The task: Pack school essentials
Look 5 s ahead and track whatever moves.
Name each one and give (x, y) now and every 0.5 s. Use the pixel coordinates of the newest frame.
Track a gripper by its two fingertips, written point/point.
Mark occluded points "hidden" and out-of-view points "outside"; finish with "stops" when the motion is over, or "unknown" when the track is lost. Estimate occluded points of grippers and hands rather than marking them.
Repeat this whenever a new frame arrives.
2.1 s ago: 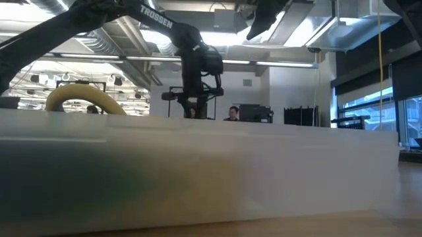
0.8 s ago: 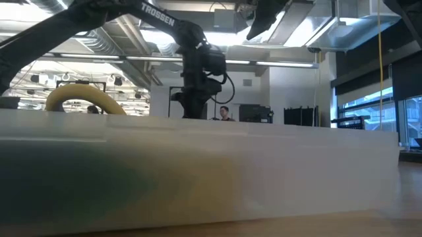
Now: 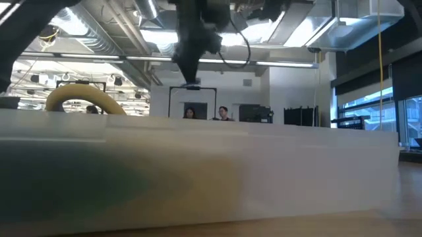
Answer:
blue pen: (191, 83) (180, 51) (179, 30) (199, 10) (211, 46) (218, 68) hidden hidden hidden hidden hidden
robot's left gripper: (189, 85)/(191, 84) (180, 54)/(182, 51) (173, 34)/(175, 30) (195, 5)/outside (211, 30)/(215, 22) (224, 88)/(228, 81) (245, 106)/(249, 99) (234, 146)/(238, 142) (240, 145)/(246, 141) (235, 147)/(243, 141) (220, 113)/(230, 106)
robot's right gripper: (262, 16)/(259, 21) outside outside outside outside outside outside outside stops

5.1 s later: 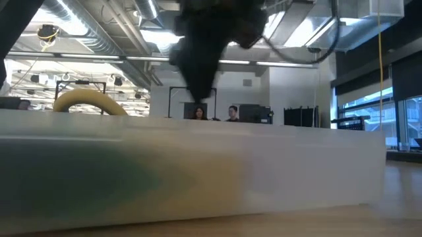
translucent pencil case with pink lid: (185, 166) (185, 166) (174, 162) (154, 156) (135, 150) (127, 148) stops
yellow tape roll: (92, 127) (92, 127) (94, 129) (99, 131) (104, 133) stops
green and yellow crayon box: (120, 182) (120, 182) (115, 176) (106, 165) (98, 155) (94, 151) stops
robot's left gripper: (201, 105)/(210, 99) (121, 130)/(120, 133) (122, 139)/(122, 143) (131, 141)/(131, 146) (143, 137)/(144, 142) (143, 123)/(144, 128) (144, 59)/(148, 60) (137, 23)/(141, 22) (139, 22)/(142, 21) (137, 16)/(139, 14) outside
robot's right gripper: outside outside outside outside outside outside outside outside (281, 2)/(274, 9) (277, 10)/(270, 17) (275, 8)/(268, 15)

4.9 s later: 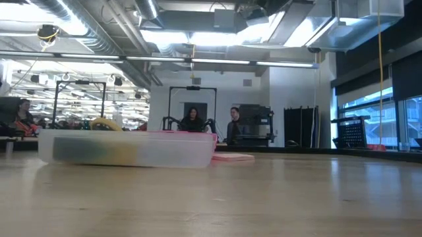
pink sticky note pad: (231, 157) (231, 157) (231, 157) (231, 157) (231, 157) (231, 157) (231, 157) (231, 157) (238, 157) (256, 157) (256, 157)
robot's left gripper: outside (136, 18)/(135, 11) stops
robot's right gripper: (275, 8)/(268, 15) (275, 8)/(268, 15) (269, 7)/(266, 16) (247, 48)/(249, 53) (238, 66)/(241, 77) (232, 104)/(234, 116) (228, 127)/(227, 137) (226, 135)/(220, 143) (243, 151)/(233, 158) (251, 143)/(249, 150) (236, 141)/(253, 142)

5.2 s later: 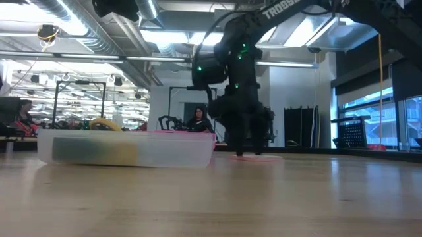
pink sticky note pad: (256, 157) (256, 157) (256, 157) (256, 157) (256, 157) (256, 157) (255, 156) (255, 154) (255, 154) (247, 140) (225, 108)
robot's right gripper: (238, 154)/(255, 153) (235, 149)/(256, 146) (242, 157)/(262, 152) (241, 158)/(260, 151) (246, 164)/(266, 156) (246, 165)/(265, 157) (245, 163)/(264, 160) (243, 161)/(262, 161) (243, 159)/(258, 160) (252, 159)/(260, 158) (253, 125)/(261, 129)

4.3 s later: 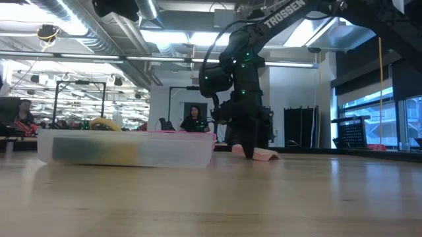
pink sticky note pad: (255, 153) (234, 121) (212, 89) (187, 59) (182, 115) (185, 121) (183, 120) (181, 119) (181, 119) (178, 124) (173, 151)
robot's left gripper: (137, 20)/(137, 13) (137, 20)/(137, 13) (137, 20)/(137, 13) (136, 21)/(136, 14) (135, 21)/(136, 14) (132, 20)/(131, 13) (123, 21)/(120, 13) stops
robot's right gripper: (246, 160)/(257, 159) (258, 143)/(266, 144) (229, 90)/(236, 100) (178, 50)/(187, 71) (169, 109)/(177, 119) (177, 124)/(184, 129) (177, 124)/(184, 129) (172, 122)/(179, 128) (171, 121)/(178, 127) (174, 126)/(181, 130) (168, 123)/(176, 128)

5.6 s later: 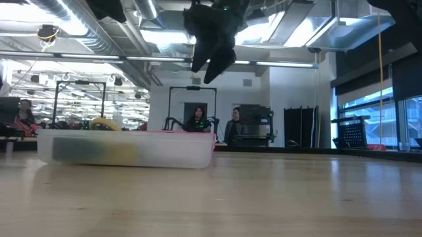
robot's left gripper: (123, 21)/(120, 13) (125, 29)/(121, 25) (128, 26)/(127, 20) (65, 81)/(74, 78) (62, 119)/(71, 116) (61, 132)/(70, 130) (58, 143)/(68, 142) (61, 153)/(71, 152) stops
robot's right gripper: (192, 68)/(204, 80) (202, 78)/(209, 87) (202, 78)/(206, 86) (216, 84)/(214, 90) (216, 85)/(215, 90) (215, 85)/(214, 90) (214, 84)/(213, 90) (212, 95)/(215, 104) (215, 126)/(220, 131) (217, 146)/(222, 147) (216, 151)/(219, 151)

